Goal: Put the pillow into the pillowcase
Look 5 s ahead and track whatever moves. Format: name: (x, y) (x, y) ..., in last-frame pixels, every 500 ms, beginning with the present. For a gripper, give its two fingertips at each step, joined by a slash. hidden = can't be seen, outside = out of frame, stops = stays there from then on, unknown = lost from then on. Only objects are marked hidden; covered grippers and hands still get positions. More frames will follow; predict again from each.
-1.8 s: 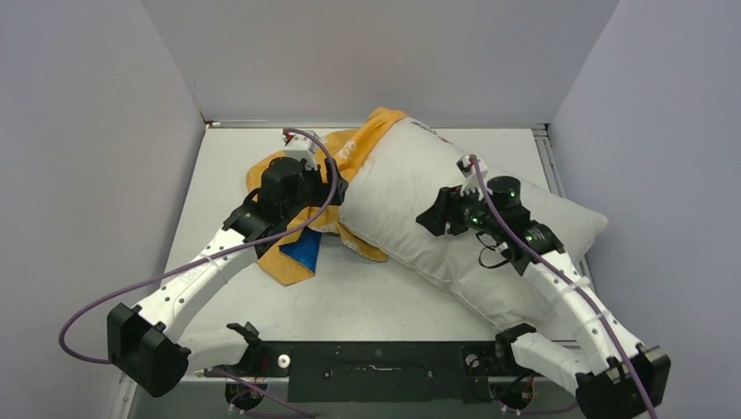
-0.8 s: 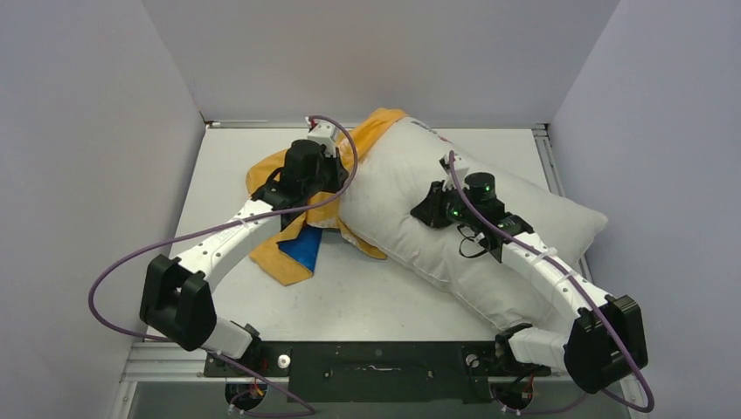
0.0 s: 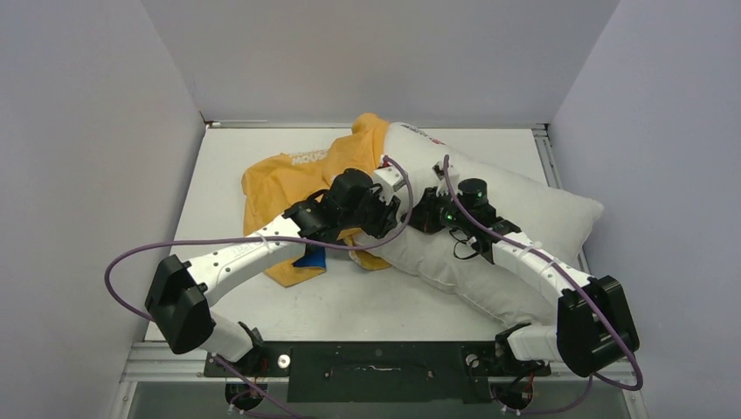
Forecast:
white pillow: (471, 220) (470, 219) (469, 219) (471, 220) (473, 221) (473, 217) (475, 216) (476, 216) (476, 216) (472, 211) (462, 204)
orange pillowcase: (314, 196) (318, 203) (320, 206) (324, 200) (330, 191) (329, 188) (328, 184) (328, 184) (326, 186) (322, 200) (319, 199)
robot's left gripper: (387, 216)/(396, 224) (347, 133)/(371, 139) (385, 130)/(392, 132) (404, 123)/(406, 123) (423, 145)/(425, 146) (357, 183)/(385, 193) (336, 245)/(361, 242) (363, 242)/(378, 240) (370, 245)/(371, 245) (406, 273)/(408, 274) (371, 254)/(399, 265)
robot's right gripper: (403, 218)/(405, 217) (403, 217)/(404, 217) (404, 217)/(405, 217) (402, 219)/(404, 219) (400, 227)/(401, 226) (398, 224)/(411, 220) (419, 224)/(451, 216) (419, 221)/(449, 215) (425, 221)/(434, 219) (420, 225)/(422, 225) (421, 213)/(454, 207)

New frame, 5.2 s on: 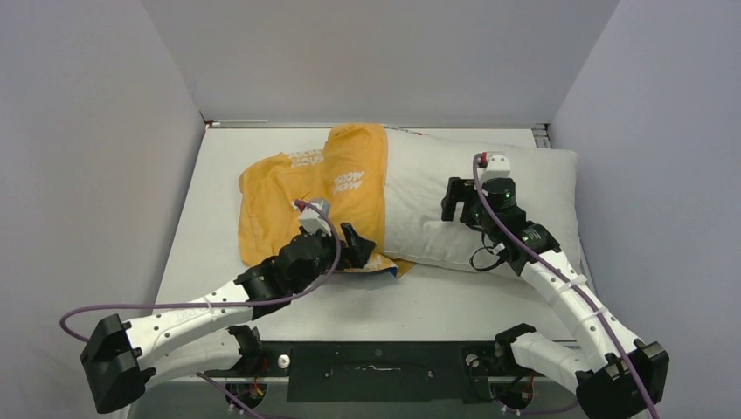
white pillow: (459, 201) (459, 201) (463, 199) (466, 200) (451, 204) (412, 215) (399, 229) (381, 234) (377, 231) (372, 234) (357, 234)
orange pillowcase: (318, 199) (316, 203) (327, 160) (340, 151) (338, 144) (329, 141) (329, 140) (343, 138) (413, 145) (438, 150) (422, 145)
robot's left gripper: (346, 242)/(375, 243) (332, 234)/(356, 226) (336, 169)/(357, 161) (313, 168)/(340, 161) (328, 236)/(352, 229) (328, 242)/(351, 235) (316, 241)/(343, 235) (323, 244)/(346, 238) (310, 195)/(341, 195) (354, 239)/(386, 251) (343, 251)/(375, 258)
robot's right gripper: (444, 202)/(478, 202) (448, 209)/(452, 209) (356, 283)/(360, 282) (417, 198)/(453, 197) (467, 209)/(470, 210) (379, 233)/(382, 234) (435, 172)/(467, 177) (412, 229)/(429, 233) (384, 254)/(410, 252) (430, 213)/(462, 218) (364, 220)/(392, 214)

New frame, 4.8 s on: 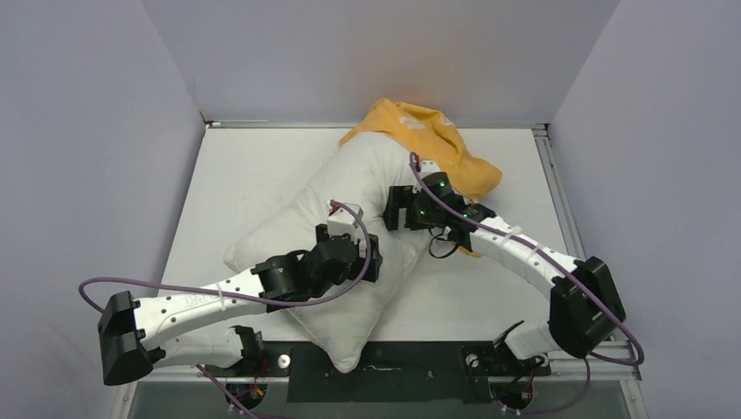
white pillow: (359, 235) (352, 232) (348, 230) (351, 230) (356, 228) (363, 222) (367, 219) stops
orange pillowcase: (433, 148) (399, 138) (384, 133) (394, 134) (420, 151) (458, 181) stops
robot's left gripper: (350, 251)/(382, 259) (342, 244)/(367, 245) (347, 246)/(355, 245) (344, 247)/(354, 246) (343, 246)/(347, 245) (346, 248)/(348, 247) (347, 247)/(349, 246) (348, 247)/(351, 246) stops
robot's right gripper: (380, 221)/(409, 218) (405, 212)/(436, 208) (448, 210)/(474, 219) (441, 205)/(443, 206) (421, 229)/(423, 229) (364, 335)/(366, 333) (369, 296)/(401, 281) (465, 207)/(504, 216) (480, 202)/(483, 203) (464, 199)/(485, 202) (481, 204)/(485, 204)

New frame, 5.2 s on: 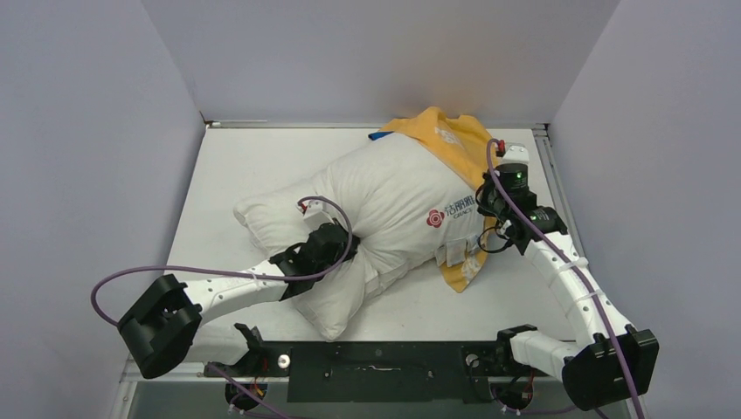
white pillow: (372, 216) (364, 217) (350, 220) (335, 222) (332, 225) (332, 225) (332, 225) (345, 217) (352, 216) (358, 213) (358, 213)
orange pillowcase: (462, 179) (451, 176) (439, 168) (429, 157) (425, 149) (425, 149) (425, 150) (449, 176) (463, 192) (470, 189) (470, 189)
robot's left gripper: (353, 243)/(356, 242) (353, 242)/(355, 241) (343, 245)/(346, 244) (312, 239)/(335, 235) (339, 241)/(360, 242) (337, 240)/(358, 238) (338, 241)/(355, 239) (349, 242)/(350, 241) (354, 237)/(356, 236) stops
robot's right gripper: (481, 198)/(484, 198) (422, 217)/(424, 216) (397, 220)/(399, 220) (387, 200)/(389, 199) (397, 196)/(428, 190) (448, 231)/(476, 238) (430, 229)/(432, 229) (378, 263)/(380, 262) (364, 274)/(369, 272) (388, 205)/(427, 196) (448, 191)/(466, 191)

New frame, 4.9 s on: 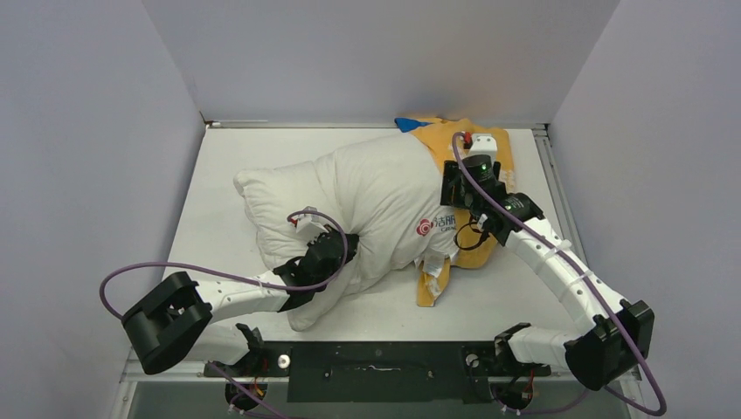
orange pillowcase: (470, 189) (469, 189) (447, 191) (468, 195) (474, 195) (474, 196) (475, 197) (464, 194) (446, 190) (458, 188) (461, 188)
robot's left gripper: (355, 240)/(357, 239) (354, 241)/(356, 240) (351, 243)/(352, 242) (349, 246)/(351, 245) (352, 246)/(353, 245) (351, 246)/(353, 245) (352, 246)/(354, 245) (351, 247)/(353, 246) (347, 251)/(349, 251) stops
robot's right gripper: (448, 191)/(472, 191) (441, 193)/(444, 193) (365, 229)/(367, 229) (373, 227)/(392, 220) (434, 169)/(468, 168) (409, 172)/(444, 167) (420, 173)/(423, 173) (393, 184)/(395, 183) (327, 220)/(329, 219) (365, 210)/(398, 199) (430, 234)/(469, 231)

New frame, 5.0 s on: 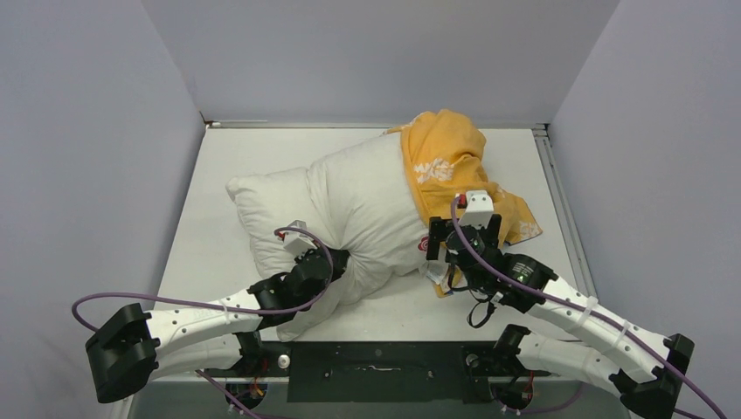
white pillow: (348, 218) (348, 218) (350, 218) (356, 221) (359, 225) (359, 225) (359, 227) (345, 232) (341, 226) stops
orange pillowcase: (461, 188) (461, 188) (460, 192) (461, 209) (475, 210) (475, 210) (473, 212) (430, 176) (424, 157) stops
robot's right gripper: (431, 237)/(470, 234) (443, 245)/(447, 245) (416, 246)/(419, 245) (364, 269)/(366, 268) (383, 201)/(422, 188) (418, 141)/(453, 138) (412, 142)/(414, 142) (345, 181)/(347, 180) (319, 204)/(341, 194) (422, 217)/(455, 217) (441, 234)/(468, 243)

